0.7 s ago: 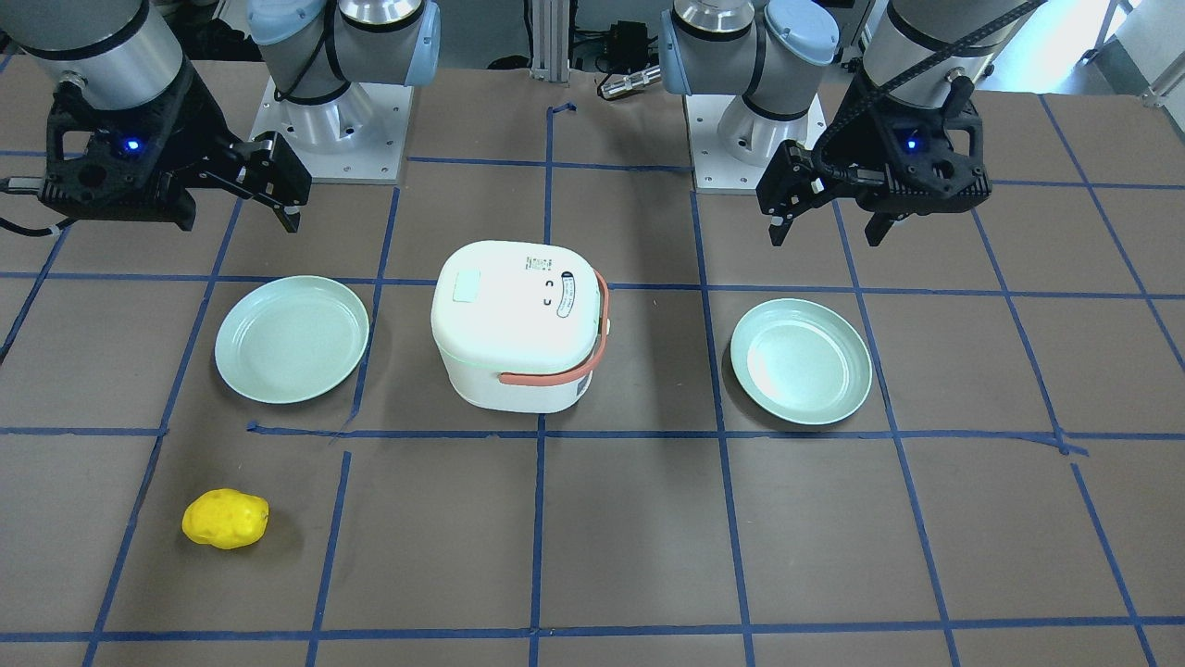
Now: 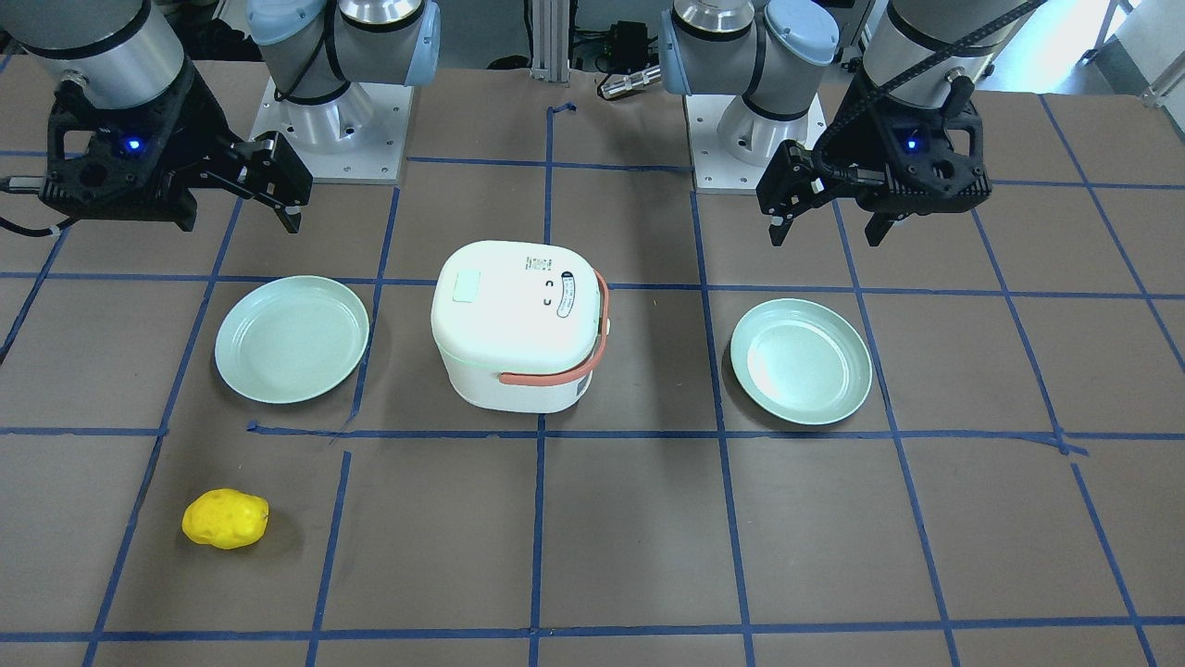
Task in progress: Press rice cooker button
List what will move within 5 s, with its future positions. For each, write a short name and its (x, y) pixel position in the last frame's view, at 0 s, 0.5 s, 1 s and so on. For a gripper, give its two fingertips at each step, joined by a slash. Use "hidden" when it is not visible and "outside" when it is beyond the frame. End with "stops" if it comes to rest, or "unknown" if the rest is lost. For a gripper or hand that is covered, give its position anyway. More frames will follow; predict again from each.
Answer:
robot's right gripper: (291, 226)/(195, 222) (288, 224)/(191, 220) (290, 226)/(193, 221) (316, 233)/(230, 228) (368, 246)/(350, 245) (429, 263)/(429, 263) (452, 272)/(452, 272) (461, 276)/(461, 276) stops

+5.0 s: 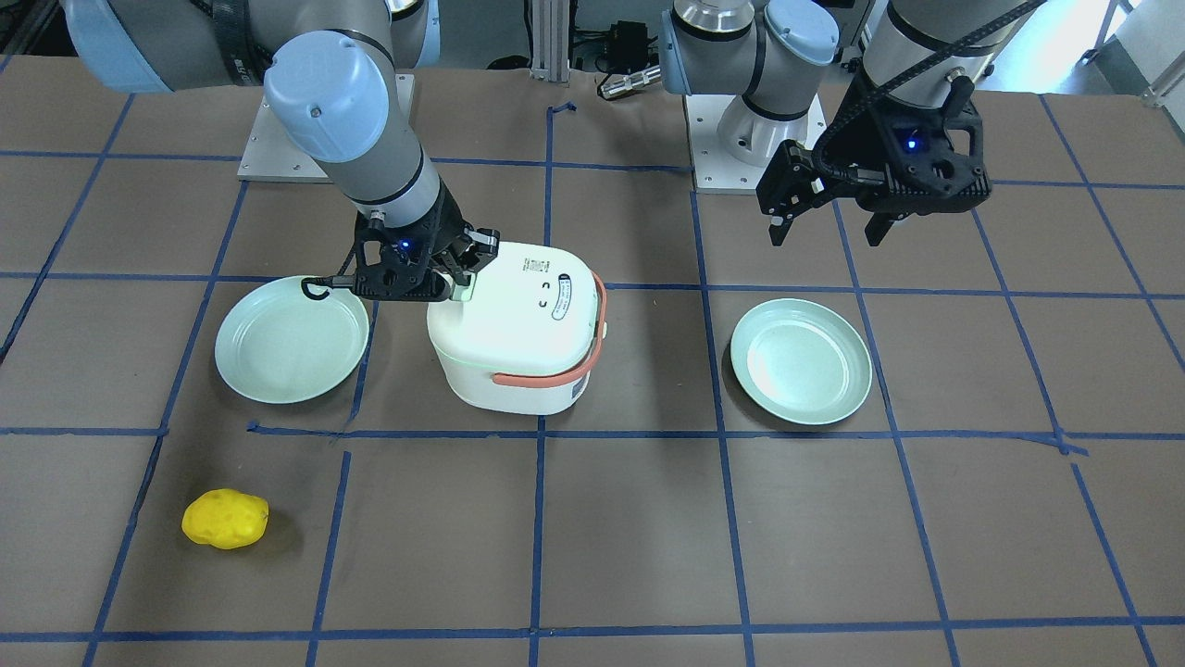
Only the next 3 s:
robot's right gripper: (462, 281)/(462, 281) (461, 282)/(459, 282) (465, 252)/(418, 245) (372, 247)/(279, 232) (286, 260)/(193, 244) (301, 249)/(212, 232) (319, 248)/(233, 226)

